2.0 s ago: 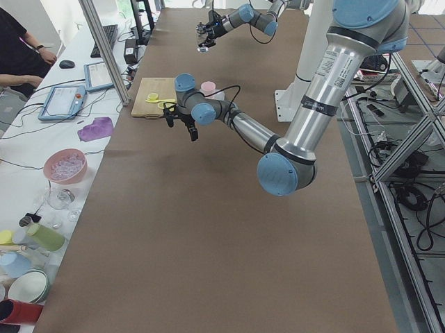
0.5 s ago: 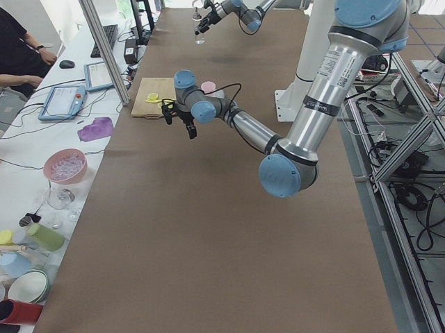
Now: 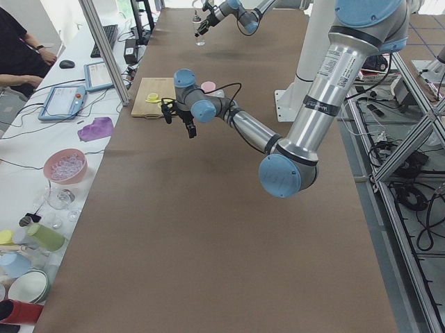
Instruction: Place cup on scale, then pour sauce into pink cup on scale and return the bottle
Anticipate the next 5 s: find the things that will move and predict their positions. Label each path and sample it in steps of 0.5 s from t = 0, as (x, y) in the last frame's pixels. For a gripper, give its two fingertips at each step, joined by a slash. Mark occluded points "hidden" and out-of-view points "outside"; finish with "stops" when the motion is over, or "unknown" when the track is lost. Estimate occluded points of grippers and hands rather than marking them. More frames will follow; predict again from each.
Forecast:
clear glass sauce bottle: (199, 31) (200, 32) (201, 34) (202, 36) (202, 38) (203, 40) stops
robot's right gripper: (196, 36)/(197, 31) (198, 37)/(199, 33) (199, 37)/(200, 33) (200, 42)/(201, 37) (200, 44)/(201, 38) (201, 44)/(202, 39) stops

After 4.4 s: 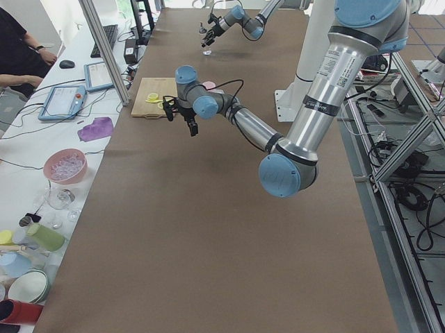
robot's left gripper: (193, 136)/(187, 121) (193, 136)/(187, 122) (193, 136)/(187, 122) (193, 136)/(187, 122) (193, 136)/(187, 122) (193, 136)/(187, 122) (194, 136)/(188, 122) (192, 136)/(187, 122) (181, 140)/(177, 125) (153, 166)/(158, 149) (145, 227)/(154, 203)
robot's right gripper: (203, 46)/(204, 41) (203, 46)/(204, 41) (204, 46)/(205, 39) (210, 40)/(211, 33) (220, 37)/(220, 31) (230, 26)/(229, 22) (223, 8)/(223, 7) outside outside (217, 2)/outside (224, 5)/outside

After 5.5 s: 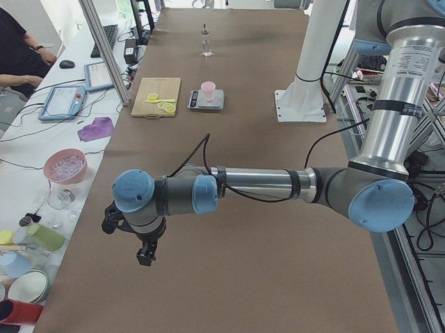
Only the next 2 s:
robot's left gripper: (153, 258)/(163, 229) (160, 248)/(168, 223) (170, 244)/(176, 219) (176, 244)/(181, 219) (177, 245)/(182, 220)

